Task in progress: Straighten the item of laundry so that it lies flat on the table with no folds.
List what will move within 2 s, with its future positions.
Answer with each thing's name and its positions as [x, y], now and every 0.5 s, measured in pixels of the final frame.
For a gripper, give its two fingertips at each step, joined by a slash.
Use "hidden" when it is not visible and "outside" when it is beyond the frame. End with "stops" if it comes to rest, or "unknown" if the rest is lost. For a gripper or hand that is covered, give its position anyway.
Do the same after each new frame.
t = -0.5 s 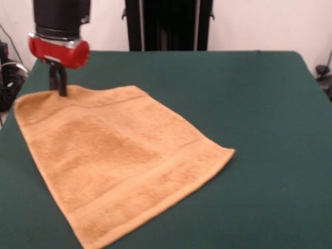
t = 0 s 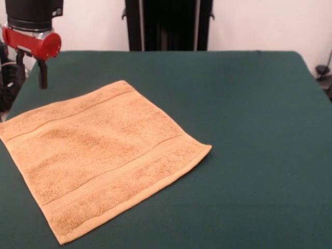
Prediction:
gripper: [44, 86]/[28, 80] [53, 88]/[37, 82] [57, 84]/[40, 78] [52, 78]/[34, 72] [51, 77]/[33, 71]

